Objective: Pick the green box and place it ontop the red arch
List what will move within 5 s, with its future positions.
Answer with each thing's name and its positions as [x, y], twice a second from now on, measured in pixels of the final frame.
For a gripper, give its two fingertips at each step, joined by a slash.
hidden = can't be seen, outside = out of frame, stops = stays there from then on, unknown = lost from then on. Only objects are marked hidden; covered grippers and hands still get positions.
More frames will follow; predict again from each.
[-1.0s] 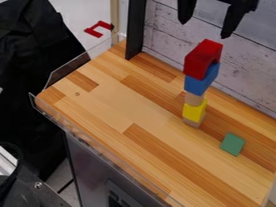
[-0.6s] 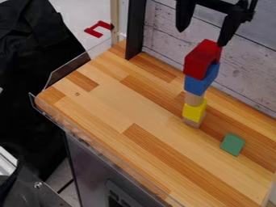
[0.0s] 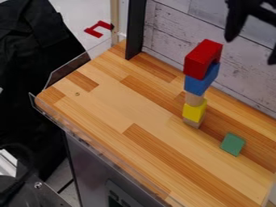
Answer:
green cube: [233, 144] [233, 144] [233, 144] [233, 144] [233, 144] [233, 144] [233, 144] [235, 146] [246, 132] [259, 115] [272, 98]
black robot gripper: [229, 40]/[270, 64] [236, 70]/[274, 94] [235, 96]/[270, 118] [223, 106]/[258, 127] [212, 116]/[246, 136] [217, 122]/[251, 141] [222, 126]/[257, 145] [222, 140]/[257, 158] [232, 130]/[262, 147] [245, 115]/[269, 129] [257, 99]/[274, 111]

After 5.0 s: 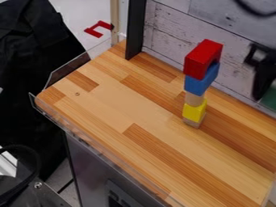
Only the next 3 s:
green cube: [272, 98] [264, 55] [213, 23] [196, 21] [197, 29] [202, 35] [204, 42]
black robot gripper: [257, 99]/[274, 111] [252, 57]/[267, 67] [197, 28]/[223, 37] [181, 26]/[204, 34] [182, 33]/[204, 41] [187, 39]/[209, 46] [189, 44]/[210, 52]

